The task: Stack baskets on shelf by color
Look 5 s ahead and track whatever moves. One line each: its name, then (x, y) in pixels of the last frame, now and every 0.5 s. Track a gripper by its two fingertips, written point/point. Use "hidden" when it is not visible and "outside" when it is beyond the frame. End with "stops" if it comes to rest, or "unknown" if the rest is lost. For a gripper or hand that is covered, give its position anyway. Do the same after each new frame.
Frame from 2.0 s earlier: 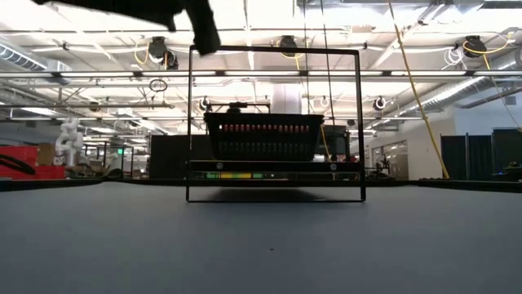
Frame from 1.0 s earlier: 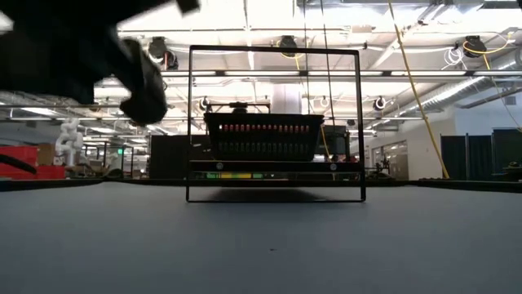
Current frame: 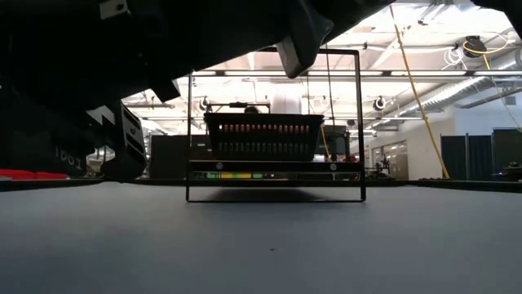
black slotted plastic basket: hidden hidden hidden hidden hidden hidden hidden (276, 56) (274, 68) (271, 79) (266, 107)
robot's right gripper: outside outside outside outside outside (19, 62)/(21, 63) outside (315, 42)/(315, 43) (310, 68)/(311, 69) (309, 82)/(310, 83) (306, 87)/(312, 95)

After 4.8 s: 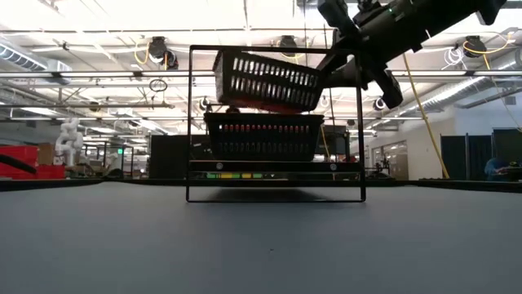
black slotted plastic basket: (269, 82) (263, 132) stops
robot's left gripper: outside outside (61, 22)/(49, 17) (119, 70)/(119, 69) (130, 53)/(126, 49) (125, 65)/(125, 61) (125, 56)/(124, 50) (131, 74)/(126, 69) (130, 84)/(124, 79) (129, 87)/(128, 87) (131, 83)/(129, 84)
robot's right gripper: (308, 83)/(311, 88) (304, 86)/(315, 97) outside outside (382, 26)/(380, 28) (374, 42)/(374, 42) (401, 29)/(401, 29) (395, 54)/(395, 54) (407, 51)/(407, 51) (398, 91)/(398, 91) (400, 94)/(400, 94)

